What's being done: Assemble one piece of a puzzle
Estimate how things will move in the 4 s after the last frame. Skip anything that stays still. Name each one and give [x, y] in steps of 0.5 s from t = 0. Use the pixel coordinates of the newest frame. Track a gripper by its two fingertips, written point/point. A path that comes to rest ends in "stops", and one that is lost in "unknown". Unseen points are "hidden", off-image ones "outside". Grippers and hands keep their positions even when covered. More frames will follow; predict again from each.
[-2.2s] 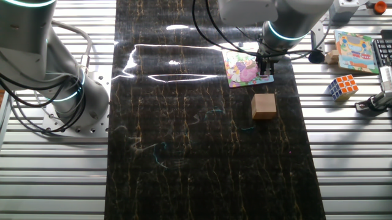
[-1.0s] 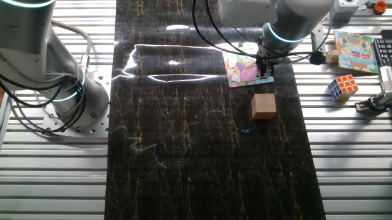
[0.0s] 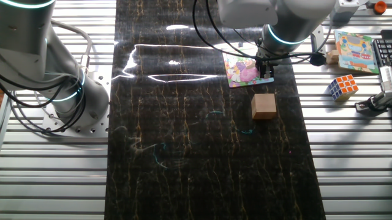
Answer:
gripper: [258, 71]/[258, 71] [259, 70]/[259, 70] [259, 72]/[259, 72] [259, 73]/[259, 73] [259, 74]/[259, 74] [259, 73]/[259, 73] [261, 68]/[261, 68] [259, 54]/[260, 59] [257, 48]/[257, 48]

